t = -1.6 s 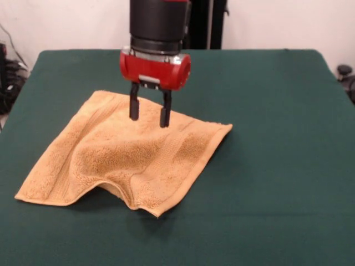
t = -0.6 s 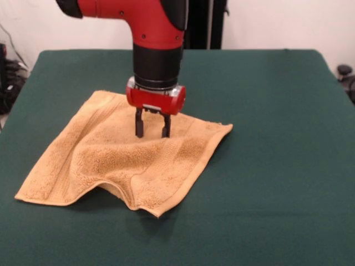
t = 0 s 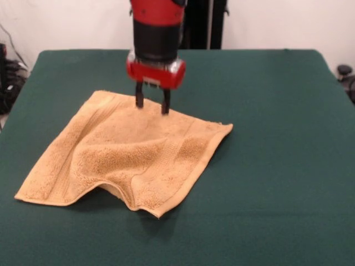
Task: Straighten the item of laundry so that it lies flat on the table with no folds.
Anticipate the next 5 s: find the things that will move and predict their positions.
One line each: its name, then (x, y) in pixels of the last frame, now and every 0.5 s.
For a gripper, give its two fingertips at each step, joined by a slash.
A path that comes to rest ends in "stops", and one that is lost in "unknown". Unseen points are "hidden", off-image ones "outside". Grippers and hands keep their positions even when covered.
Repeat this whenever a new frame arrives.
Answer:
orange towel: (124, 151) (124, 151) (124, 151) (124, 151) (124, 151) (122, 154) (117, 162) (111, 173) (108, 180) stops
gripper: (162, 121)/(143, 116) (151, 56)/(135, 50) (151, 42)/(134, 35) (150, 43)/(133, 36) (145, 88)/(127, 81) (134, 139)/(116, 132) (126, 169)/(108, 161) (120, 183)/(101, 174) (116, 190)/(97, 181) (113, 173)/(95, 163) (113, 134)/(96, 125)

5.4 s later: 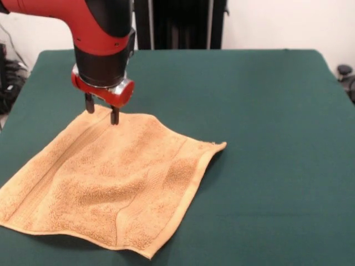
gripper: (112, 122)/(95, 113) (109, 119)/(92, 110) (108, 114)/(91, 105) (94, 105)/(76, 96) (87, 104)/(68, 96) (75, 115)/(57, 108) (80, 126)/(63, 120) (80, 126)/(63, 121) (82, 126)/(64, 121) (76, 126)/(76, 126) (76, 126)/(76, 126)

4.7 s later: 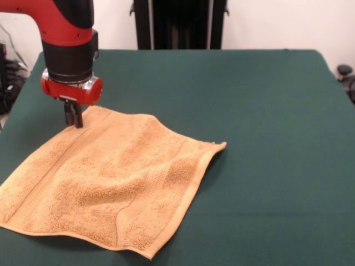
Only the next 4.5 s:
orange towel: (108, 180) (108, 180) (108, 180) (109, 178) (109, 174) (109, 167) (107, 160) stops
gripper: (76, 126)/(76, 126) (77, 125)/(77, 125) (76, 125)/(76, 125) (77, 121)/(77, 121) (81, 114)/(81, 114) (80, 104)/(80, 104) (80, 95)/(80, 95) (86, 95)/(84, 95) (95, 97)/(79, 93) (100, 96)/(82, 92)

